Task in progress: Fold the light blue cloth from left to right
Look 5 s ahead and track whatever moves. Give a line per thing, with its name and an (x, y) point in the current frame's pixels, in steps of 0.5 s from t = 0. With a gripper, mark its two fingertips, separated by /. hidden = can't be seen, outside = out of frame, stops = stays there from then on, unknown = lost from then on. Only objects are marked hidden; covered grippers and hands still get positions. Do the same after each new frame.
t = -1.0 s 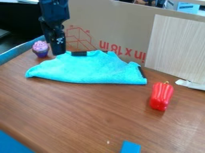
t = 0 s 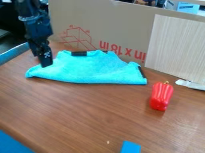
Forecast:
light blue cloth: (89, 69) (89, 69) (89, 69) (89, 69) (88, 69) (87, 68) (87, 68) (98, 68) (106, 66) (112, 68) (117, 68)
black robot gripper: (47, 66)/(36, 56) (37, 64)/(25, 55) (36, 67)/(23, 58) (35, 74)/(23, 65) (34, 74)/(23, 66) (32, 69)/(26, 65) (35, 63)/(31, 62) (67, 58)/(63, 56) (97, 54)/(93, 53) (113, 58)/(108, 56) (125, 62)/(120, 61)

